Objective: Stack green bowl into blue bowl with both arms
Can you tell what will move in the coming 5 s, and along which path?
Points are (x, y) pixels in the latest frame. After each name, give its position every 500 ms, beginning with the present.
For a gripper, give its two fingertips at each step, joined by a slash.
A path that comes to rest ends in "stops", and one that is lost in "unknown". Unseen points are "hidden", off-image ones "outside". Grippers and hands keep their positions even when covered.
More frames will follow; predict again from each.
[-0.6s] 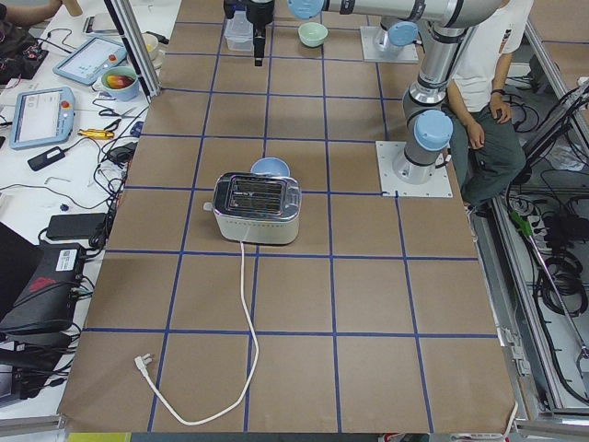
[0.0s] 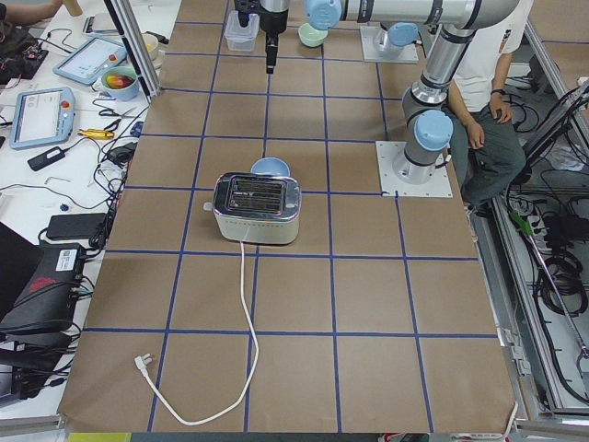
blue bowl: (271, 172) (271, 172) (271, 172) (270, 171) (267, 163) (267, 149) (271, 124) (275, 100) (277, 87) stops
left gripper: (270, 74)/(270, 67) (271, 106)/(271, 99) (273, 139)/(272, 131) (274, 167)/(273, 158) (270, 154)/(269, 149) (268, 137)/(268, 134) (272, 113)/(271, 110) (275, 89)/(274, 85) (275, 78)/(274, 73) (270, 80)/(270, 75) (265, 83)/(266, 76)

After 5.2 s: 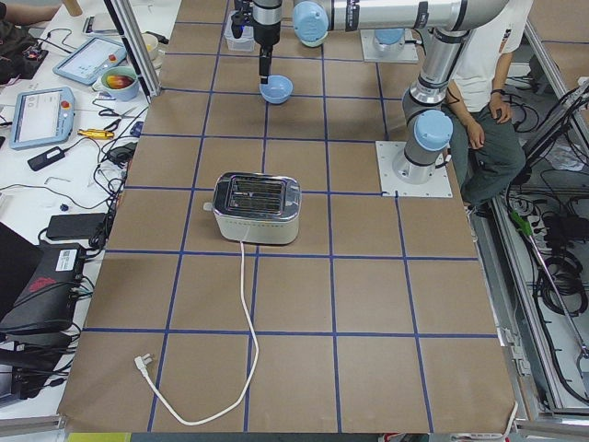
green bowl: (313, 34) (313, 34) (313, 34) (308, 39) (292, 50) (276, 61) (270, 70) (273, 76) (275, 82) stops
left gripper: (263, 84)/(264, 76) (270, 74)/(270, 68) stops
right gripper: outside (305, 25)/(304, 20) (310, 27)/(310, 22) (307, 32)/(307, 28) (291, 42)/(291, 39) (275, 53)/(275, 49) (267, 58)/(267, 54) outside outside outside outside

